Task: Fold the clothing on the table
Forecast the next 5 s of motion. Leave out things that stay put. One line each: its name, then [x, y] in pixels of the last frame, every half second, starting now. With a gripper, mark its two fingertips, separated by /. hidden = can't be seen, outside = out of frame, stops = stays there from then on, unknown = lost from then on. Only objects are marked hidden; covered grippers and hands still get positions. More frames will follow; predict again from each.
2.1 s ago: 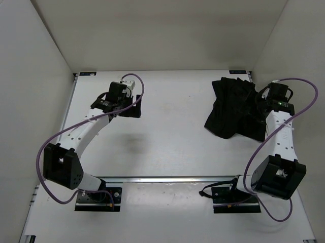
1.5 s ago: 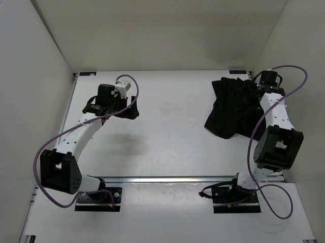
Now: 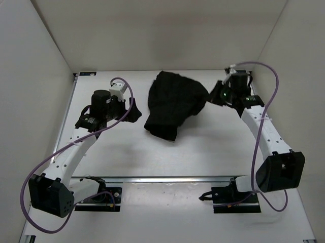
black pleated skirt: [174, 103] [169, 119] [167, 120] [166, 120] [162, 108] [169, 102] [179, 104] [175, 106] [173, 109] [172, 111] [172, 114]
robot's left gripper: [127, 109]/[142, 112] [131, 119]/[146, 122] [131, 131]/[145, 132] [131, 131]/[145, 132] [130, 131]/[144, 132] [137, 128]/[144, 122] [149, 127]/[148, 117] [140, 138]/[139, 126] [145, 139]/[144, 125] [149, 129]/[149, 129] [131, 90]/[131, 90]
robot's right gripper: [204, 100]/[204, 100] [205, 118]/[219, 123] [178, 141]/[189, 142] [171, 139]/[181, 140] [173, 131]/[173, 131] [167, 72]/[167, 72] [165, 90]/[165, 90] [171, 81]/[171, 81] [163, 90]/[163, 90] [161, 89]/[161, 89] [199, 101]/[199, 101]

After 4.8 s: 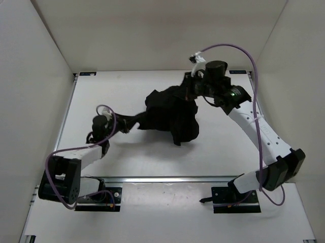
black pleated skirt: [172, 112] [171, 116] [170, 119] [170, 125] [170, 130] [169, 131] [166, 126] [164, 113] [174, 67] [169, 117] [165, 126]
robot's left gripper: [140, 117]/[140, 117] [133, 54]/[133, 54] [134, 100]/[134, 100] [138, 142]/[138, 142] [137, 148]/[137, 148] [136, 151]/[136, 151] [135, 152]/[135, 152] [138, 123]/[138, 123] [135, 58]/[135, 58] [137, 136]/[137, 136] [134, 135]/[134, 135]
robot's right gripper: [174, 94]/[174, 94] [202, 56]/[202, 56] [202, 112]/[202, 112] [202, 143]/[205, 145] [191, 156]/[201, 159] [193, 163]/[193, 163] [196, 149]/[196, 149] [194, 111]/[194, 111] [209, 65]/[209, 65] [197, 144]/[197, 144] [199, 136]/[199, 136]

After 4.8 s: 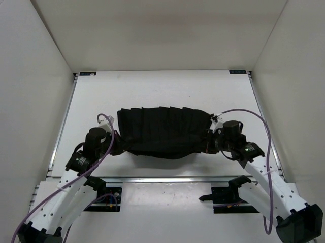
black pleated skirt: [165, 132] [167, 115] [167, 108] [164, 128] [160, 131] [159, 133] [158, 133] [158, 132] [157, 131] [158, 128] [171, 97]
robot's left gripper: [131, 143]/[131, 143] [135, 116]/[135, 116] [137, 119]/[137, 119] [133, 149]/[133, 149] [131, 156]/[131, 156] [127, 160]/[132, 159] [126, 164]/[130, 162] [128, 164]/[129, 163] [129, 162]/[129, 162] [131, 155]/[131, 155] [143, 110]/[143, 110]
robot's right gripper: [195, 149]/[195, 149] [197, 115]/[197, 115] [195, 121]/[195, 121] [194, 153]/[197, 154] [190, 162]/[193, 163] [191, 165]/[191, 165] [191, 165]/[191, 165] [193, 158]/[193, 158] [194, 156]/[194, 156] [193, 147]/[193, 147] [200, 103]/[200, 103]

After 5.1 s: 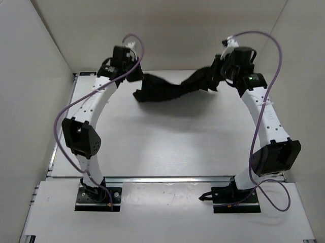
black pleated skirt: [175, 87] [172, 100] [168, 112] [167, 103] [166, 126] [167, 126] [168, 121] [169, 120] stops
robot's left gripper: [146, 77]/[146, 77] [137, 130]/[137, 130] [133, 128]/[133, 128] [136, 113]/[136, 113] [134, 137]/[134, 137] [132, 121]/[132, 121] [131, 113]/[137, 111] [127, 116]/[140, 112] [142, 113]/[142, 113] [142, 129]/[142, 129] [141, 133]/[141, 133]
robot's right gripper: [205, 74]/[205, 74] [206, 134]/[206, 134] [198, 130]/[198, 130] [194, 108]/[194, 108] [196, 136]/[196, 136] [199, 120]/[199, 120] [193, 109]/[193, 109] [190, 115]/[200, 118] [190, 113]/[199, 114] [200, 121]/[200, 121] [201, 123]/[206, 124]

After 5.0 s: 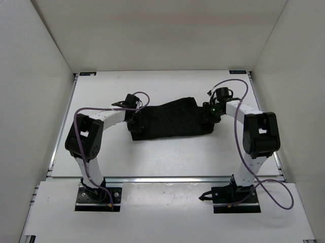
black pleated skirt: [171, 120] [171, 121] [171, 121] [171, 121] [170, 121] [175, 115] [176, 113] [174, 115] [171, 117] [168, 118] [167, 118]
robot's left gripper: [141, 133]/[141, 133] [140, 133]/[140, 133] [139, 133]/[139, 133] [139, 130]/[139, 130] [139, 130]/[139, 130] [150, 128]/[150, 128] [164, 126]/[164, 126] [164, 125]/[164, 125] [150, 121]/[150, 121] [147, 131]/[147, 131] [144, 128]/[144, 128]
robot's right gripper: [201, 123]/[206, 124] [203, 128]/[203, 128] [209, 125]/[215, 127] [203, 122]/[215, 126] [204, 125]/[204, 125] [206, 105]/[206, 105] [174, 108]/[174, 108] [171, 116]/[181, 114] [181, 108]/[181, 108] [159, 119]/[159, 119] [152, 115]/[152, 115]

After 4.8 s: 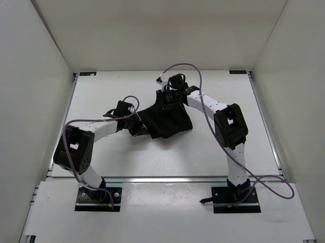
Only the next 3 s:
robot's left gripper: [149, 133]/[149, 133] [155, 115]/[158, 113] [172, 131]/[172, 131] [155, 137]/[155, 137] [146, 128]/[150, 127] [129, 110]/[144, 108] [120, 126]/[136, 125]
robot's right gripper: [152, 113]/[152, 113] [163, 100]/[166, 100] [178, 113]/[178, 113] [172, 120]/[172, 120] [177, 110]/[178, 110] [195, 99]/[210, 98] [204, 121]/[219, 121]

